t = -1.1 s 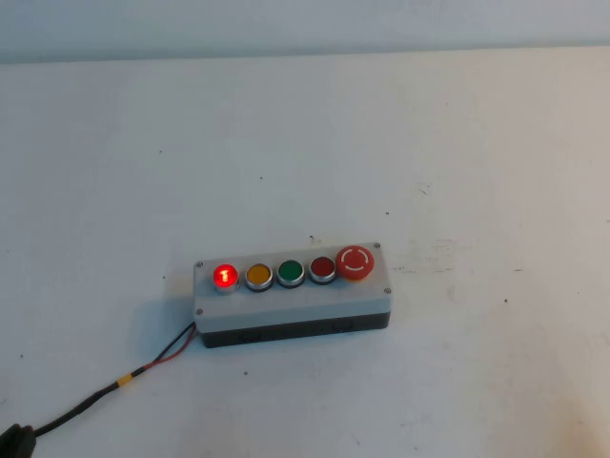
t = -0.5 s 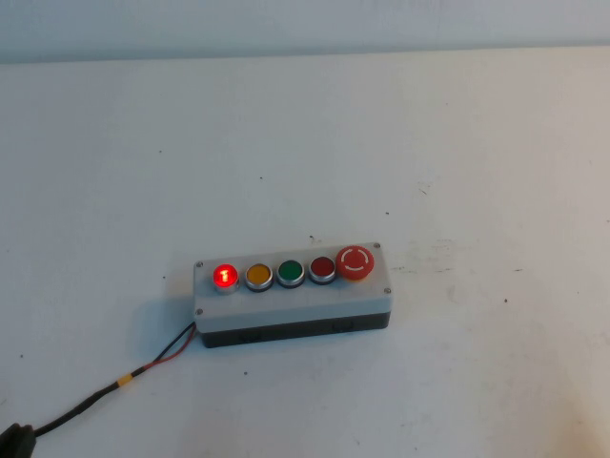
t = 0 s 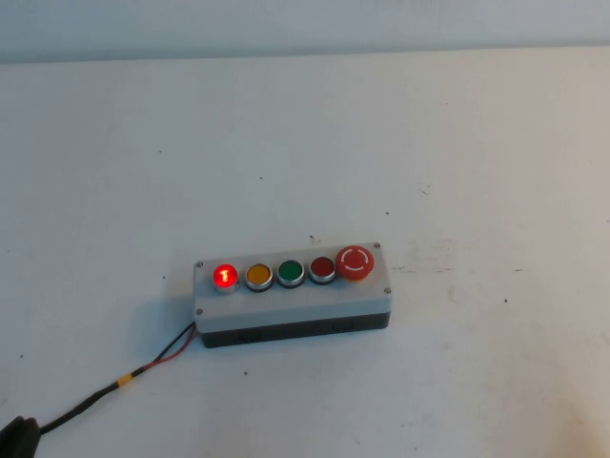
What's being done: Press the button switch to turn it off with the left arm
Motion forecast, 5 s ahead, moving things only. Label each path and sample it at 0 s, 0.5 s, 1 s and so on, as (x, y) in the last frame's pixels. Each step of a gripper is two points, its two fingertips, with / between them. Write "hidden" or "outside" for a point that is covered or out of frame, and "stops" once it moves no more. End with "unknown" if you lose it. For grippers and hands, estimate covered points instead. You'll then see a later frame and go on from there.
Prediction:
robot's left gripper: (28, 436)/(28, 436) (19, 391)/(19, 391) (78, 362)/(78, 362) (202, 270)/(202, 270) (233, 282)/(233, 282) (223, 268)/(223, 268) (225, 270)/(225, 270) (224, 274)/(224, 274) (177, 206)/(177, 206) (60, 312)/(60, 312) outside

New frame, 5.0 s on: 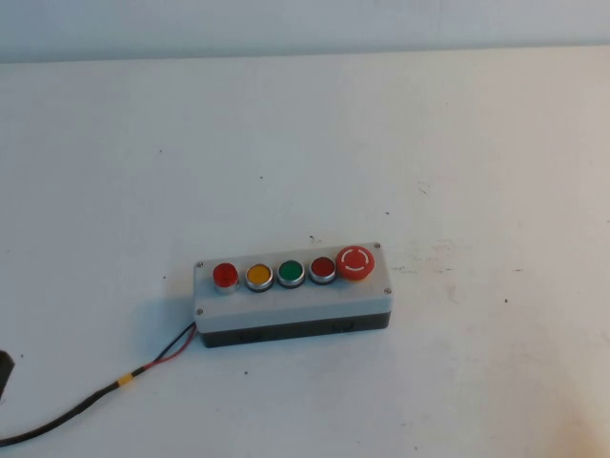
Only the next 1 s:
robot's left gripper: outside (8, 420)/(8, 420) (19, 444)/(19, 444)

